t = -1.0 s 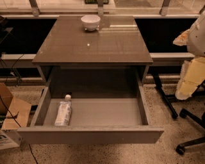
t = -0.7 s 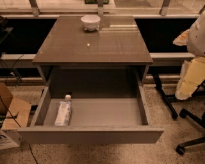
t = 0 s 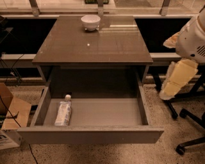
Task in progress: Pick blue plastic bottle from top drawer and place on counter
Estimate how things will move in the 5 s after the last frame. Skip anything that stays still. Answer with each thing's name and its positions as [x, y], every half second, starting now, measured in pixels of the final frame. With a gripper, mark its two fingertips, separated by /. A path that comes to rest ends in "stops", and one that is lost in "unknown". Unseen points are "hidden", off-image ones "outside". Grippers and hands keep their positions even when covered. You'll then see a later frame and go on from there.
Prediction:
gripper with yellow fingers: [164, 97]/[164, 45] [136, 97]/[143, 51] [112, 98]/[125, 57] [93, 98]/[111, 63] [83, 99]/[102, 68] [73, 100]/[94, 73] [62, 103]/[85, 79] [55, 108]/[81, 88] [49, 111]/[81, 95] [49, 114]/[80, 100] [53, 118]/[80, 105]

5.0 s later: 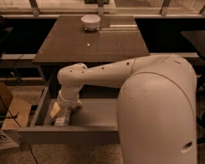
clear plastic bottle with blue label: [64, 113] [67, 108] [69, 103] [74, 94] [82, 78] [90, 58] [94, 44] [93, 43] [91, 44] stops
gripper with yellow fingers: [53, 118]/[80, 105] [57, 112]/[78, 101] [61, 106]/[76, 97] [66, 98]/[77, 89] [74, 84]/[83, 73] [83, 64]/[92, 55] [88, 51]/[95, 42] [87, 48]/[95, 40] [85, 48]/[93, 40] [85, 48]/[93, 40] [83, 50]/[94, 38]

